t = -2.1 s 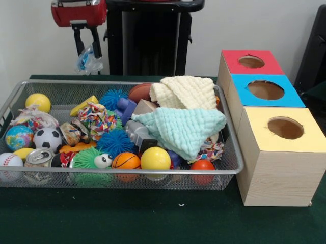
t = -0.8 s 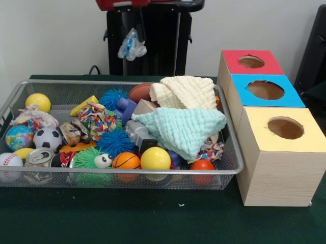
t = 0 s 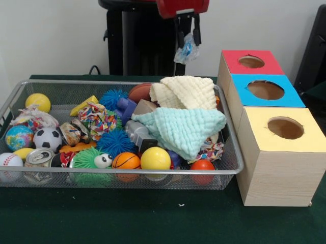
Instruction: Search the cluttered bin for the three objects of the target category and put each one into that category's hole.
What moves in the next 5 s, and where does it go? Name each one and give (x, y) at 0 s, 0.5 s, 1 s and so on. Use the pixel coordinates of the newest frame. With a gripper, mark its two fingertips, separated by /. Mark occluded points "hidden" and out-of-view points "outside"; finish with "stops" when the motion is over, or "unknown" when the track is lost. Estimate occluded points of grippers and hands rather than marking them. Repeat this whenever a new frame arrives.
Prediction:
crumpled clear and blue plastic wrapper: (187, 50) (204, 52) (214, 53) (224, 51) (235, 49) (241, 48) (243, 53) (245, 59) (245, 59) (250, 56) (255, 56)
gripper: (175, 43)/(168, 45) (202, 47)/(195, 49) (216, 49)/(209, 51) (222, 48)/(214, 50) (233, 45)/(226, 46) (243, 43)/(236, 44) (245, 44)/(238, 45) (249, 52)/(242, 52) (248, 55)/(240, 55) (250, 52)/(243, 52) (255, 51)/(248, 51)

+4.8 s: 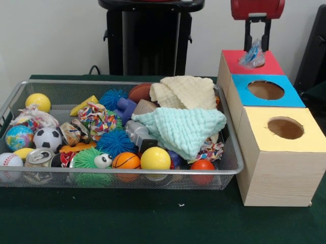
crumpled clear and blue plastic wrapper: (253, 55) (259, 59) (262, 66) (263, 67) (264, 69) (264, 69) (263, 69) (264, 69) (264, 71) (266, 87) hidden
gripper: (256, 51)/(249, 51) (262, 54)/(254, 54) (266, 60)/(258, 61) (266, 63)/(258, 63) (268, 64)/(260, 64) (268, 64)/(260, 64) (268, 64)/(260, 64) (268, 64)/(260, 64) (268, 65)/(260, 65) (274, 65)/(255, 65) (274, 65)/(255, 65)

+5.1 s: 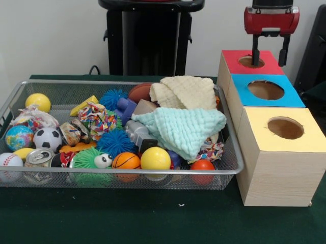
yellow toy cheese wedge: (85, 106) (85, 106) (85, 106) (85, 106) (85, 106) (85, 106) (85, 106) (85, 106) (83, 106) (78, 107) (78, 107)
gripper: (274, 65)/(255, 65) (273, 65)/(253, 65) (253, 65)/(233, 64) (205, 65)/(186, 63) (154, 68)/(135, 66) (105, 68)/(87, 66) (83, 77)/(65, 75) (85, 87)/(68, 85) (92, 97)/(76, 96) (87, 100)/(71, 99) (88, 108)/(71, 108)

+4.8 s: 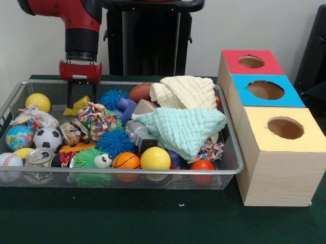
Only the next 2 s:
gripper: (88, 108)/(72, 107) (88, 109)/(71, 108) (88, 111)/(71, 110) (85, 109)/(69, 108) (77, 91)/(60, 90)

